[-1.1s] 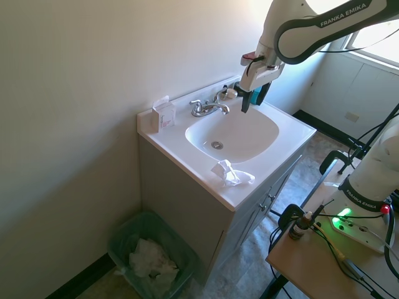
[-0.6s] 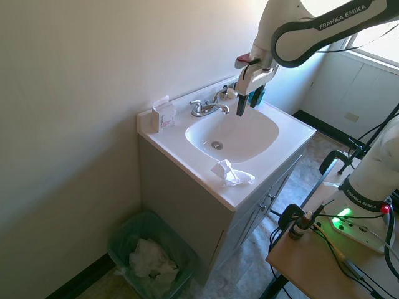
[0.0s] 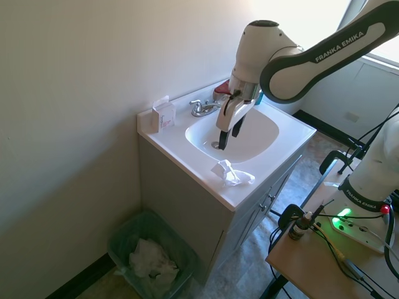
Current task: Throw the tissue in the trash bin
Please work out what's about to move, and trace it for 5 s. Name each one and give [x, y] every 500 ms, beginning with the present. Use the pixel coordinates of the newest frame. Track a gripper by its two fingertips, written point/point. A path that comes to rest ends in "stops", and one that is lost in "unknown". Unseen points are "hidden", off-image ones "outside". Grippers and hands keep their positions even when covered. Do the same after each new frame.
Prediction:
crumpled white tissue: [232, 174] [232, 174] [232, 175] [231, 176] [229, 176] [224, 173] [219, 169] [181, 183] [155, 198] [154, 215] [152, 243]
white gripper with black fingers: [221, 149]/[234, 136] [223, 170]/[237, 155] [221, 177]/[234, 163] [222, 177]/[231, 167] [224, 174]/[228, 169] [219, 168]/[223, 164] [214, 163]/[218, 159] [175, 175]/[179, 172] [148, 191]/[152, 188] [147, 200]/[151, 195] [146, 202]/[155, 192]

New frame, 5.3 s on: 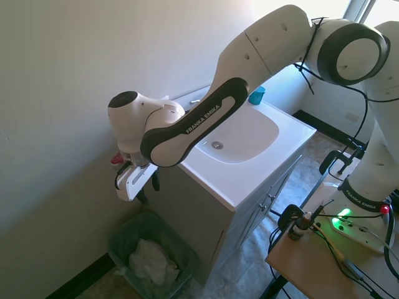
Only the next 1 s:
white gripper with black fingers: [146, 204]/[157, 191] [153, 177]/[170, 159] [180, 153]/[198, 139]

